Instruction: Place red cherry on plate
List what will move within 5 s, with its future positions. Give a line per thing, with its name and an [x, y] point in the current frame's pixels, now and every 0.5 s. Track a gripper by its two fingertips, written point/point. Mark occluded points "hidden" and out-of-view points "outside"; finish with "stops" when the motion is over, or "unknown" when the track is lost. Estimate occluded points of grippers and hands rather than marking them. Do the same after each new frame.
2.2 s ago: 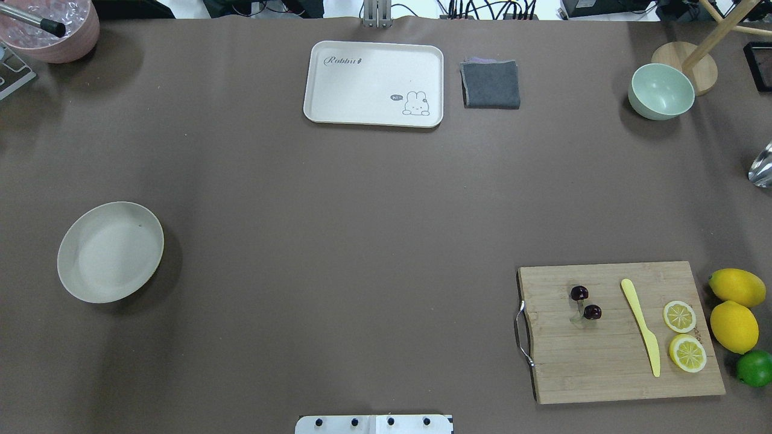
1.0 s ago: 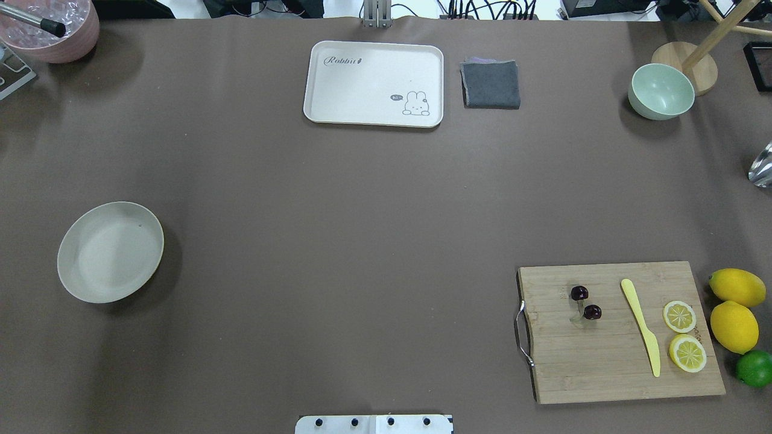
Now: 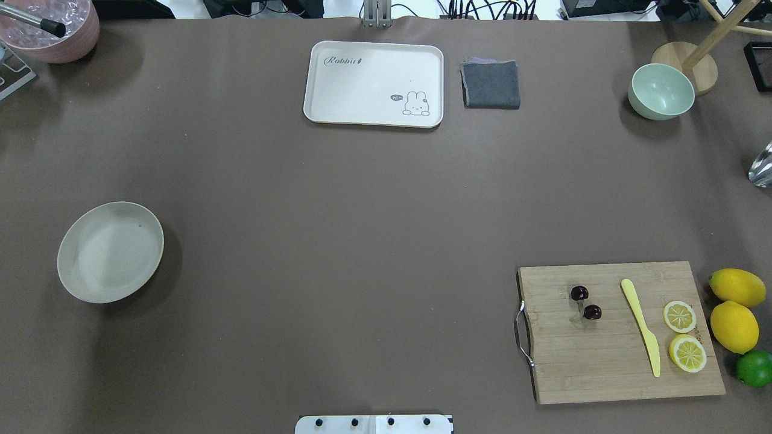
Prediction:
round cream plate: [111, 252] [111, 252] [111, 252] [111, 252] [111, 257] [99, 254] [112, 207] [204, 174] [300, 171] [335, 206] [370, 241]
robot's left gripper: outside [6, 220]/[43, 223] [40, 244]/[75, 250] [55, 260]/[88, 267] [70, 270]/[77, 271] [56, 259]/[59, 260] [55, 216]/[56, 216] [152, 159]/[155, 159] [272, 186]/[274, 185] [323, 242]/[326, 241] [330, 256]/[335, 255]
robot's right gripper: outside outside outside outside outside outside outside outside [726, 149]/outside [649, 161]/[694, 160] [611, 184]/[656, 181]

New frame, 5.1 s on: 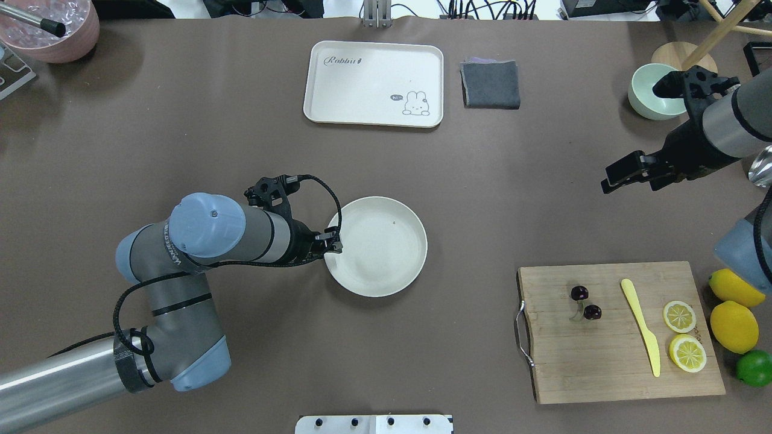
pair of dark red cherries: [585, 304] [585, 304] [585, 304] [585, 304] [585, 304] [584, 300] [560, 277] [502, 253] [418, 241] [378, 241] [375, 249]
robot's left gripper: [327, 254]/[338, 250] [296, 220]/[335, 208] [278, 186]/[319, 178] [275, 179]/[316, 173] [275, 178]/[317, 172] [276, 178]/[317, 172] [271, 173]/[313, 166] [230, 140]/[272, 142] [197, 140]/[240, 143] [191, 144]/[234, 146] [189, 143]/[232, 145]
robot's right gripper: [605, 188]/[650, 184] [566, 226]/[611, 220] [554, 266]/[597, 259] [559, 284]/[599, 275] [566, 296]/[594, 289] [573, 295]/[585, 292] [570, 274]/[582, 272] [495, 245]/[508, 242] [406, 234]/[419, 230] [358, 236]/[370, 232] [362, 245]/[375, 242]

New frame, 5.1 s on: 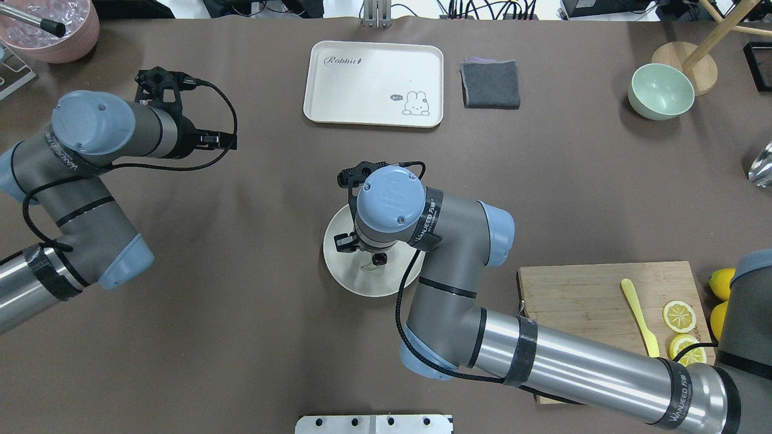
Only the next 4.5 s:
robot's left gripper: [189, 143]/[232, 145] [183, 144]/[225, 147] [103, 122]/[148, 129] outside outside outside outside outside stops
robot's right gripper: [364, 246]/[376, 243] [353, 243]/[397, 235] [423, 184]/[472, 181] [573, 147]/[621, 141] [741, 158]/outside outside outside outside outside outside

